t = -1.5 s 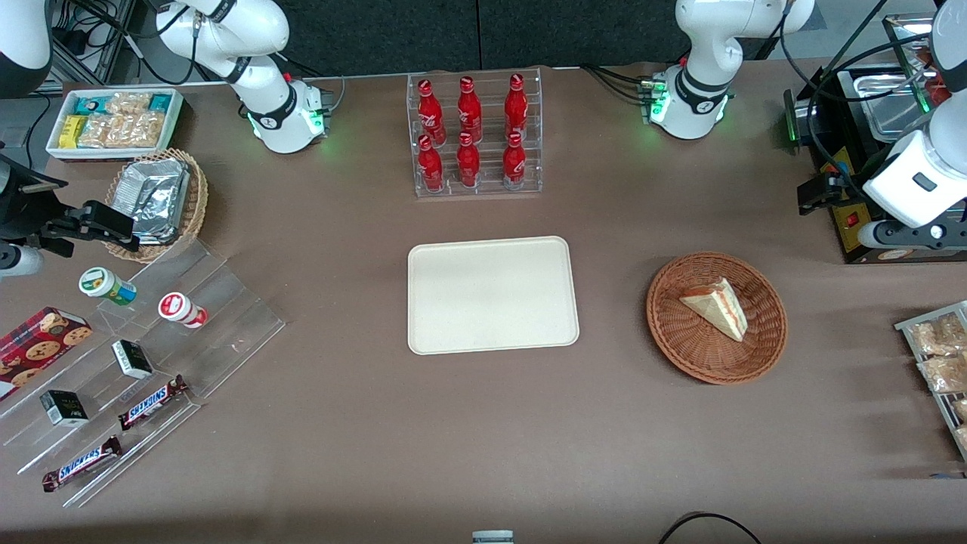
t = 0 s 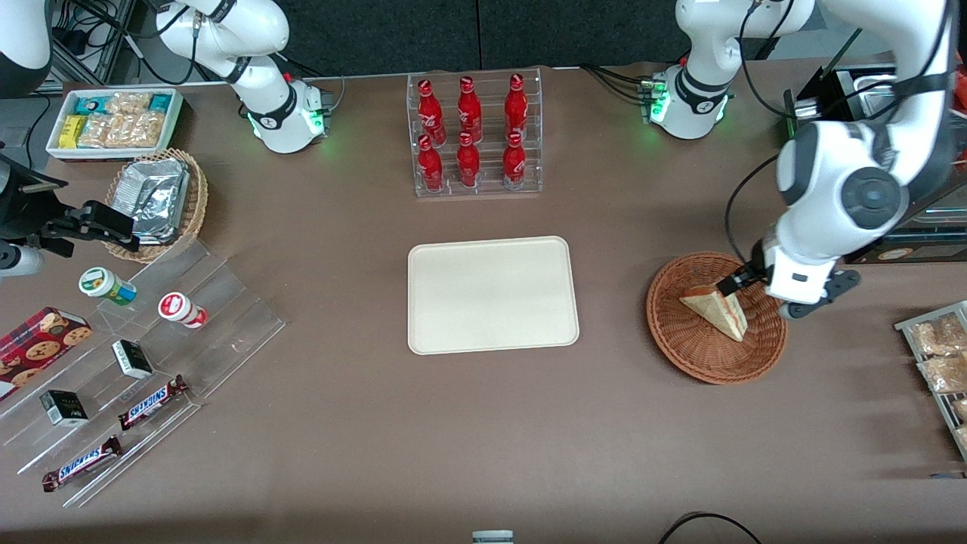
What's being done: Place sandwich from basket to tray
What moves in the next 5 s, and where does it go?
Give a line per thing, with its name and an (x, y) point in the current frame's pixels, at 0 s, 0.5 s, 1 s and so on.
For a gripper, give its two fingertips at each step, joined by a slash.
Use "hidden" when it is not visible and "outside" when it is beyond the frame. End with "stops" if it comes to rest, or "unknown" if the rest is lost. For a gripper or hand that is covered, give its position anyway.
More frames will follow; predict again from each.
triangular sandwich: (719, 307) (719, 307) (719, 307) (719, 307) (722, 307) (685, 304) (617, 299) (550, 295) (527, 291) (504, 286) (490, 283)
gripper: (726, 289)/(765, 266) (707, 290)/(739, 265) (702, 297)/(731, 272) (706, 299)/(729, 277) (719, 297)/(724, 291) (704, 278)/(711, 273) (632, 256)/(639, 253) (540, 265)/(547, 263) (499, 266)/(505, 266) (488, 264)/(495, 263) (483, 265)/(502, 263)

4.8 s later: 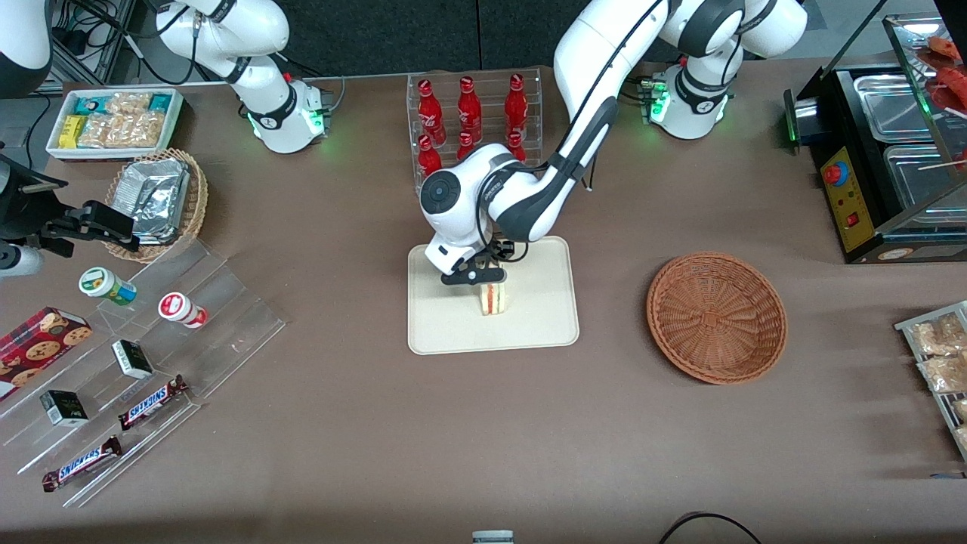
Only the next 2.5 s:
gripper: (489, 265)/(497, 264) (473, 265)/(508, 261) (495, 265)/(541, 255) (591, 244)/(645, 228) (715, 190)/(776, 184) (795, 182)/(857, 181)

